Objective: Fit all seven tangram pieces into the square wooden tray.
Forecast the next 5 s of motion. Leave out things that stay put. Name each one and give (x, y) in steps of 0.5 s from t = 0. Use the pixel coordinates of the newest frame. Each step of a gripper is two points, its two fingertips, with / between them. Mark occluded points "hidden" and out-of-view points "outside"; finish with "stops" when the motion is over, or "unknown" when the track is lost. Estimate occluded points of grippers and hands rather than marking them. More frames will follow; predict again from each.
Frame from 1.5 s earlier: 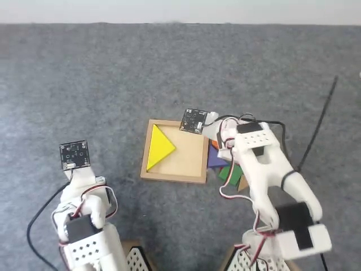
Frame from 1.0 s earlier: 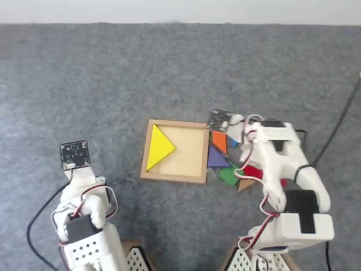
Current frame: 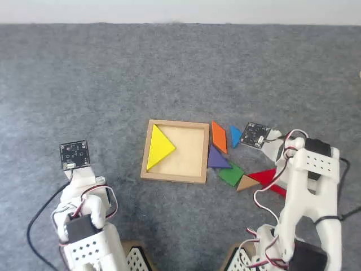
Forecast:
large red triangle: (273, 179) (273, 179) (273, 179) (273, 181) (274, 181) (275, 180) (277, 176) (279, 162) (283, 159) (283, 156) (248, 147)
right gripper: (284, 181)/(291, 161) (280, 183)/(286, 162) (277, 186)/(281, 164) (276, 189)/(281, 168) (275, 190)/(281, 169) (276, 190)/(282, 170) (278, 185)/(285, 165) (278, 168)/(287, 154) (274, 153)/(291, 163) (276, 145)/(288, 164) (242, 136)/(252, 156)

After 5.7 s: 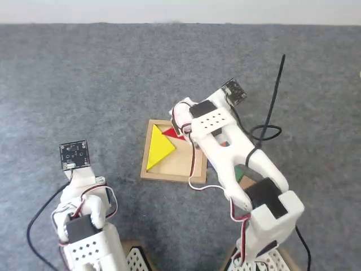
large red triangle: (187, 133) (183, 139) (183, 140) (183, 140) (184, 138) (186, 137) (188, 135) (188, 135) (188, 135) (186, 134) (179, 132)
left gripper: (90, 192)/(96, 191) (90, 192)/(96, 191) (90, 192)/(96, 191) (90, 192)/(96, 191) (108, 181)/(113, 182) (137, 163)/(142, 165) (166, 146)/(171, 148) (154, 142)/(160, 144) (142, 139)/(148, 140) (116, 137)/(123, 136) (112, 136)/(119, 135)
right gripper: (182, 123)/(192, 141) (178, 129)/(189, 148) (178, 136)/(191, 143) (178, 143)/(194, 136) (194, 145)/(212, 134) (221, 143)/(239, 137) (247, 141)/(266, 140) (246, 141)/(263, 139) (244, 140)/(261, 139) (204, 140)/(213, 137) (183, 143)/(190, 139)

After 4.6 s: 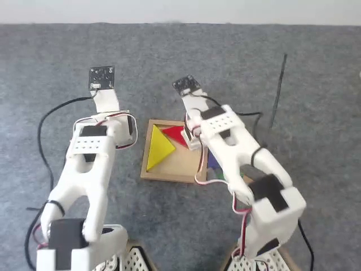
large red triangle: (186, 134) (177, 132) (178, 133) stops
orange parallelogram: hidden (219, 137) hidden hidden hidden (219, 137) (218, 136) (215, 136) (216, 137) (203, 151) (192, 149)
left gripper: (113, 136)/(119, 135) (112, 136)/(118, 135) (112, 136)/(118, 135) (118, 137)/(124, 137) (132, 139)/(138, 139) (140, 140)/(146, 141) (139, 140)/(145, 141) (139, 140)/(145, 141) (139, 140)/(145, 141) (134, 140)/(140, 141) (133, 139)/(139, 141)
right gripper: (195, 141)/(203, 137) (180, 143)/(187, 139) (193, 138)/(200, 135) (206, 135)/(213, 133) (216, 138)/(227, 136) (217, 139)/(232, 139) (210, 137)/(226, 137) (209, 134)/(224, 135) (210, 134)/(223, 135) (197, 149)/(210, 148) (187, 152)/(200, 150)

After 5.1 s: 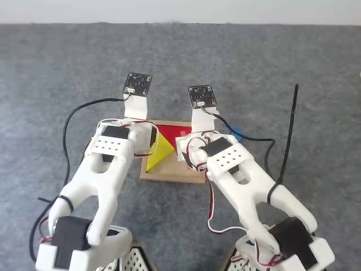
left gripper: (133, 139)/(139, 141) (133, 139)/(139, 141) (138, 141)/(144, 142) (161, 148)/(166, 150) (183, 156)/(189, 158) (177, 151)/(183, 153) (168, 147)/(175, 149) (147, 144)/(153, 145) (126, 141)/(132, 141) (103, 143)/(109, 141) (108, 141)/(115, 140)
right gripper: (185, 152)/(199, 150) (187, 148)/(201, 147) (195, 143)/(209, 143) (225, 134)/(239, 136) (255, 125)/(269, 129) (257, 124)/(270, 128) (256, 124)/(269, 128) (249, 126)/(260, 129) (241, 128)/(251, 129) (184, 145)/(191, 143) (194, 139)/(201, 139)

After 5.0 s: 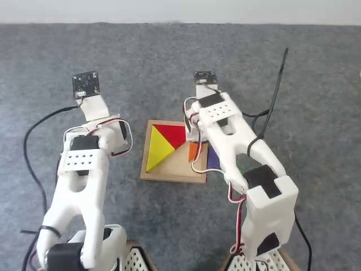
large red triangle: (178, 134) (178, 134) (178, 134) (178, 134) (178, 134) (178, 134) (177, 133) (171, 132) stops
orange parallelogram: (196, 145) (196, 145) (196, 145) (196, 145) (196, 145) (196, 145) (196, 145) (188, 145) stops
purple triangle: (217, 159) (217, 159) (217, 159) (217, 159) (217, 159) hidden hidden (210, 145) (213, 137) (213, 137) hidden
square wooden tray: (175, 151) (175, 151) (175, 151) (175, 151) (175, 151) (175, 151) (175, 151) (166, 149) stops
large yellow triangle: (159, 147) (159, 147) (159, 147) (159, 147) (159, 147) (158, 148) (157, 148) (150, 144) stops
right gripper: (194, 139)/(201, 139) (225, 124)/(232, 123) (239, 157)/(249, 155) (226, 171)/(239, 166) (221, 171)/(236, 164) (214, 168)/(228, 159) (205, 167)/(218, 154) (208, 159)/(220, 145) (223, 148)/(240, 142) (215, 150)/(231, 142) (210, 149)/(225, 139)

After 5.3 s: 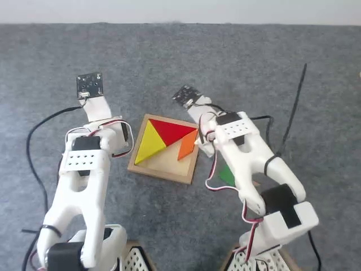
left gripper: (110, 142)/(116, 141) (110, 142)/(116, 141) (110, 142)/(116, 141) (96, 144)/(102, 143) (78, 148)/(83, 146) stops
right gripper: (208, 148)/(222, 136) (208, 148)/(220, 135) (210, 147)/(220, 134) (196, 155)/(201, 141) (178, 165)/(178, 150) (172, 167)/(176, 153) (167, 170)/(174, 157) (162, 172)/(171, 160) (171, 172)/(180, 159) (180, 164)/(190, 151) (168, 171)/(180, 158)

